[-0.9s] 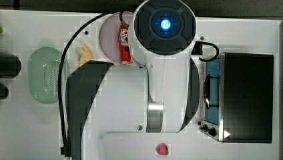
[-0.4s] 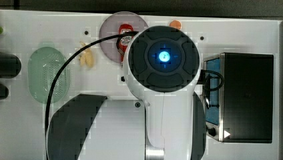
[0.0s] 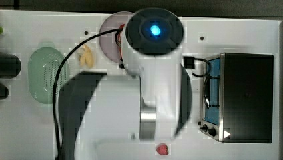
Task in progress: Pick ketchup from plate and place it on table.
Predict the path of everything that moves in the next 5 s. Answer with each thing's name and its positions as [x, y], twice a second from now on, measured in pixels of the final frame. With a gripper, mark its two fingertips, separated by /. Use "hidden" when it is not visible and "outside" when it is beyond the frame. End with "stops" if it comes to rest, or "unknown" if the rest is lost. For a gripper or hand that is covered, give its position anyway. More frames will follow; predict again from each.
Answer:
red ketchup bottle: [126, 43] [126, 43] hidden hidden hidden hidden hidden hidden hidden hidden [153, 91]
gripper: [155, 91]/[133, 71] [147, 79]/[128, 66] [138, 66]/[117, 60] [135, 52]/[117, 48] [136, 50]/[118, 48] [134, 45]/[118, 44] [132, 44]/[119, 43] [133, 43]/[120, 41] [142, 37]/[126, 33] [158, 64]/[142, 59] [159, 94]/[146, 89]

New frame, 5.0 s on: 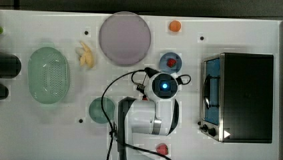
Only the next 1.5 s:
gripper: [159, 96]/[146, 91] [156, 103]/[143, 98] [158, 100]/[141, 94] [164, 80]/[145, 64]

